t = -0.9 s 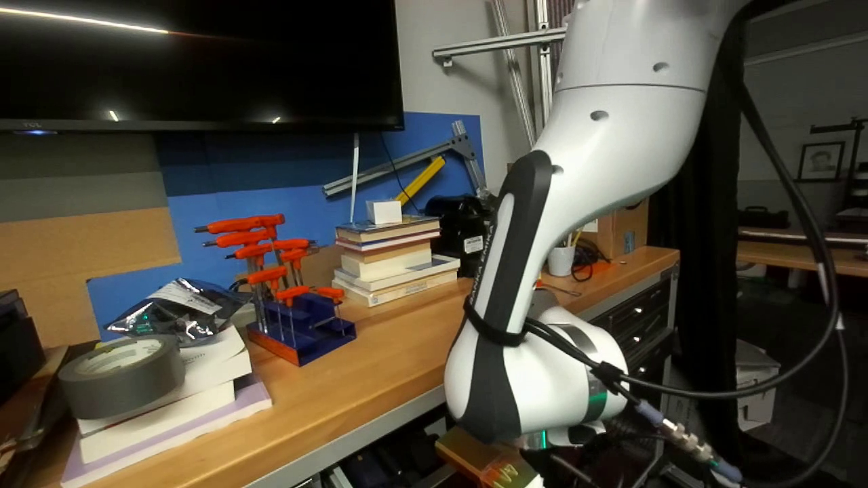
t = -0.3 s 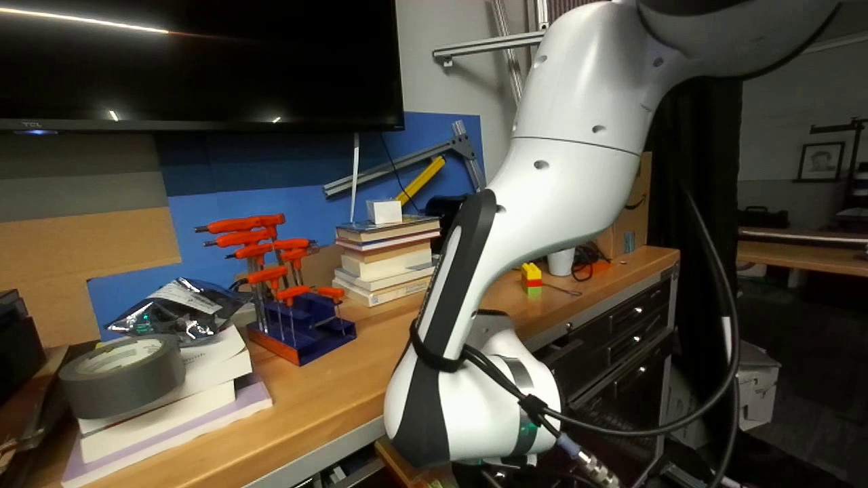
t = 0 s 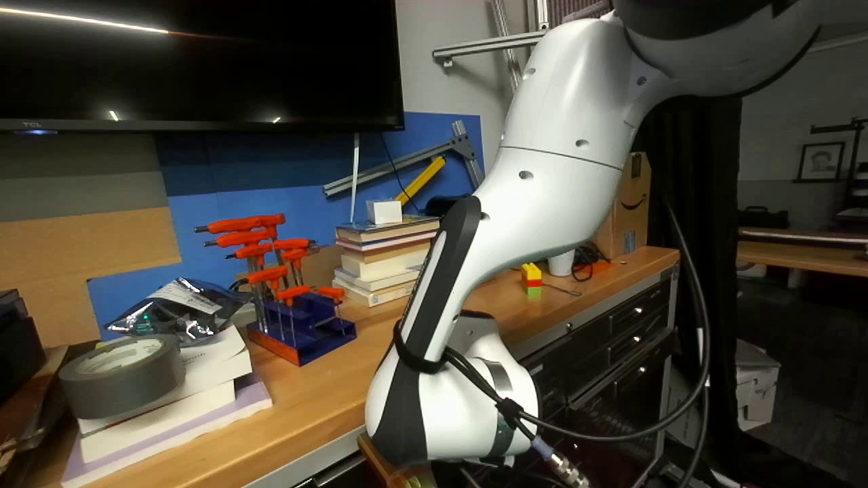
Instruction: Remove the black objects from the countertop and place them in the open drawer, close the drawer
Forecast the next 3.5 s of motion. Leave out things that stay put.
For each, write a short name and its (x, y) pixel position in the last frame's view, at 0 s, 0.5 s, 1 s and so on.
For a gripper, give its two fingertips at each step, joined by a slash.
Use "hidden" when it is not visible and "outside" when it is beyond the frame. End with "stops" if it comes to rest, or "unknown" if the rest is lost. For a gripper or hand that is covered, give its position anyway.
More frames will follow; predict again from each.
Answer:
gripper: outside outside outside (601, 472)/(536, 451) (624, 366)/(551, 364) (698, 264)/(622, 271) (830, 168)/(764, 164) outside/(865, 90)

